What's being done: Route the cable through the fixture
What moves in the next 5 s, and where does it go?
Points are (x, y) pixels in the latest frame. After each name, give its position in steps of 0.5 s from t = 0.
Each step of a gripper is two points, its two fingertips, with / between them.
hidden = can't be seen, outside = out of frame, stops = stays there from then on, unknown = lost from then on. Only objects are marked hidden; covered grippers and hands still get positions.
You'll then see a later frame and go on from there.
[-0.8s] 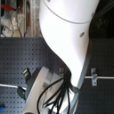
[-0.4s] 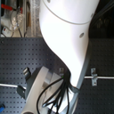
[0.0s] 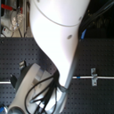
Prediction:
robot gripper: (37, 82)/(35, 84) (33, 77)/(31, 79) (32, 71)/(30, 73) (33, 70)/(31, 72) (34, 69)/(32, 71) (33, 68)/(32, 71) (31, 69)/(33, 71) (32, 68)/(33, 70) (32, 67)/(33, 70) (32, 67)/(33, 69) (33, 66)/(34, 69)

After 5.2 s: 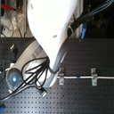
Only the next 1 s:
robot gripper: (33, 66)/(35, 69) (33, 66)/(35, 68) (29, 64)/(31, 67)

